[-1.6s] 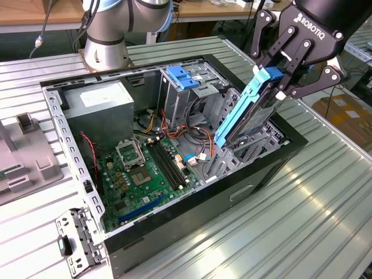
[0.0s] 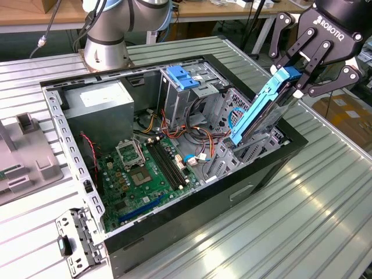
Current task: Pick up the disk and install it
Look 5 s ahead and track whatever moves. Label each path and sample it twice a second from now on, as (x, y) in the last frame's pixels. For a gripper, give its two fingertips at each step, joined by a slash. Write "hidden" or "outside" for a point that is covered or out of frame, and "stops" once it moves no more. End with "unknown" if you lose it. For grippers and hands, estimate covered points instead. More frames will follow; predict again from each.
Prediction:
hard disk in blue caddy: (269, 102) (272, 102) (275, 101) (278, 100) (283, 99) (286, 99) stops
gripper: (271, 89)/(283, 101) (274, 89)/(286, 101) (277, 88)/(289, 100) (281, 88)/(293, 99) (285, 87)/(297, 99) (289, 86)/(301, 98) stops

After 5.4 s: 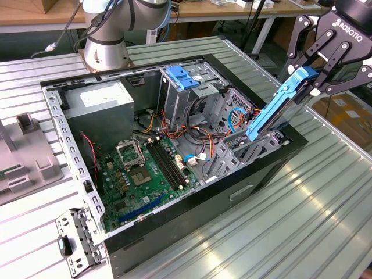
hard disk in blue caddy: (284, 101) (280, 102) (276, 103) (272, 103) (268, 104) (264, 104) (261, 105) (258, 106) (256, 108) (255, 111) (253, 112)
gripper: (288, 87)/(300, 99) (284, 89)/(296, 101) (280, 90)/(292, 102) (276, 90)/(288, 102) (272, 90)/(283, 102) (268, 92)/(279, 104) (266, 94)/(276, 106) (262, 95)/(272, 106) (261, 97)/(271, 108) (260, 99)/(270, 110) (259, 101)/(268, 112)

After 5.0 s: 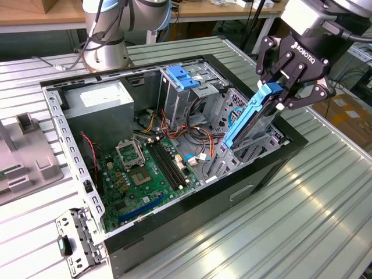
hard disk in blue caddy: (253, 112) (253, 114) (252, 115) (251, 116) (250, 118) (249, 119) (247, 125) (239, 144) (236, 151) stops
gripper: (259, 101)/(268, 112) (258, 102)/(267, 114) (257, 104)/(267, 115) (256, 105)/(266, 116) (256, 106)/(265, 117) (255, 108)/(264, 119) (254, 110)/(263, 121) (253, 110)/(263, 121) (258, 116)/(258, 116) (258, 119)/(259, 119) (261, 119)/(261, 119)

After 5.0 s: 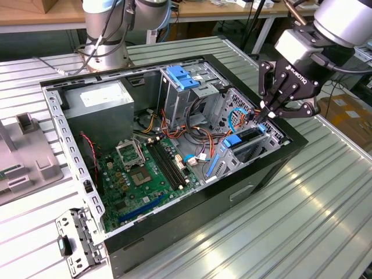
gripper: (261, 119)/(261, 119) (264, 118)/(264, 118) (265, 119)/(265, 119) (268, 118)/(268, 118) (268, 117)/(268, 118) stops

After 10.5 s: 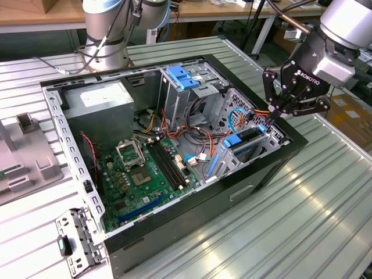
gripper: (270, 119)/(270, 119) (270, 120)/(270, 120) (270, 120)/(270, 120) (270, 120)/(270, 121) (270, 121)/(270, 121) (270, 120)/(271, 121) (264, 118)/(276, 123) (266, 118)/(278, 122) (269, 116)/(281, 121) (270, 114)/(282, 119) (271, 113)/(283, 118)

